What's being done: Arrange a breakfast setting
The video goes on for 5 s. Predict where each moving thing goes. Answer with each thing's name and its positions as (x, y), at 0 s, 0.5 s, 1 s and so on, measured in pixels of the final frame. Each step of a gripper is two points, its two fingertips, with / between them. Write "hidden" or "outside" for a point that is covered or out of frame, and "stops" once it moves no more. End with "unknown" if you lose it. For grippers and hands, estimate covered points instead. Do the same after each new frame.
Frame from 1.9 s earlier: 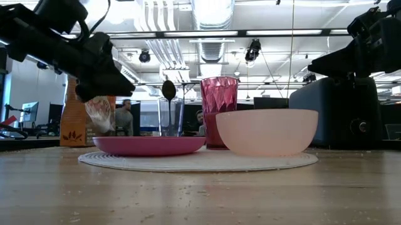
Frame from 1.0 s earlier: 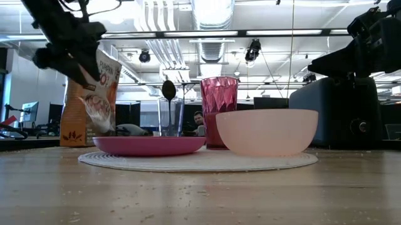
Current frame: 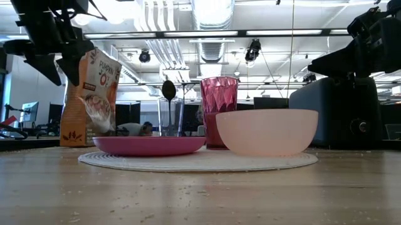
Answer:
orange cereal bag: (90, 99) (90, 99) (90, 99) (90, 99) (89, 99) (88, 99) (88, 95) (94, 76) (100, 57) (108, 43) (128, 22)
robot's left gripper: (61, 85)/(76, 85) (60, 81)/(82, 82) (65, 82)/(88, 85) (68, 84)/(90, 88) (72, 82)/(91, 86) (78, 89)/(88, 91) (84, 91)/(84, 91) (91, 68)/(91, 68) (103, 33)/(103, 33) (109, 21)/(109, 21) outside

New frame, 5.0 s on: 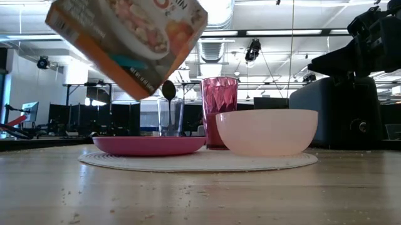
orange cereal bag: (128, 22) (144, 0) (141, 2) (138, 5) (143, 26) (150, 34) (144, 44) (141, 47) (147, 27) (143, 19) (195, 11)
robot's left gripper: outside outside outside outside outside outside (162, 2)/(162, 2) (161, 1)/(161, 1) outside outside outside

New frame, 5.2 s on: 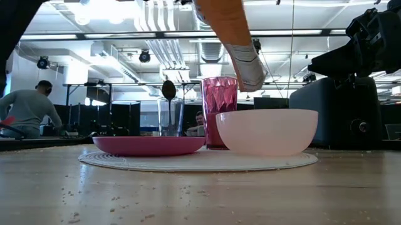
orange cereal bag: (216, 7) (223, 6) (230, 5) (236, 6) (241, 8) (246, 9) (247, 13) (251, 13) (256, 13) (260, 11) (243, 17)

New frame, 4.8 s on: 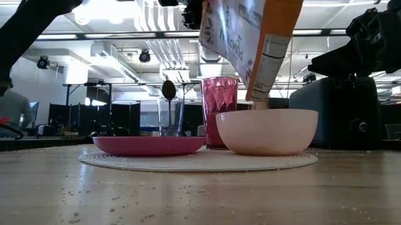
orange cereal bag: (256, 14) (223, 23) (191, 34) (167, 28) (162, 9) (124, 25) (105, 37) (100, 53) (91, 78) (87, 90) (85, 94)
robot's left gripper: outside outside outside outside outside outside (106, 2)/(106, 2) (98, 22)/(98, 22) (87, 61)/(87, 61) (82, 81)/(82, 81) (79, 87)/(79, 87)

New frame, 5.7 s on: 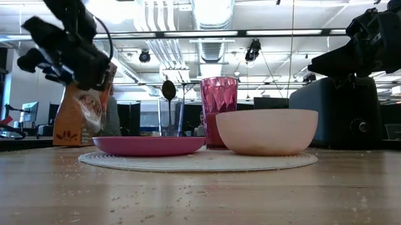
robot's left gripper: (74, 86)/(85, 89) (69, 75)/(81, 79) (72, 59)/(83, 61) (79, 38)/(89, 39) (83, 31)/(92, 32) (103, 26)/(110, 26) (106, 16)/(111, 14) (110, 28)/(116, 27) (107, 51)/(110, 50) (104, 61)/(103, 61) (113, 75)/(111, 74)

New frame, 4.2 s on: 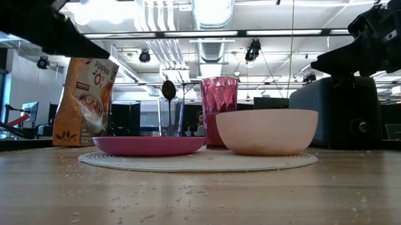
robot's left gripper: (109, 55)/(109, 54) (105, 67)/(104, 67) (116, 78)/(115, 77) (117, 86)/(116, 86) (119, 75)/(119, 74) (119, 79)/(118, 78) (119, 87)/(118, 87) (119, 89)/(118, 88) (119, 89)/(118, 88) (118, 92)/(117, 92) (117, 95)/(116, 95)
robot's right gripper: (317, 54)/(312, 60) (315, 56)/(311, 61) (315, 57)/(311, 61) (315, 57)/(311, 61) (313, 40)/(310, 47) (315, 31)/(311, 39) (315, 21)/(312, 29) (315, 37)/(318, 41) (318, 36)/(328, 44) (315, 53)/(326, 57) (316, 73)/(327, 74)

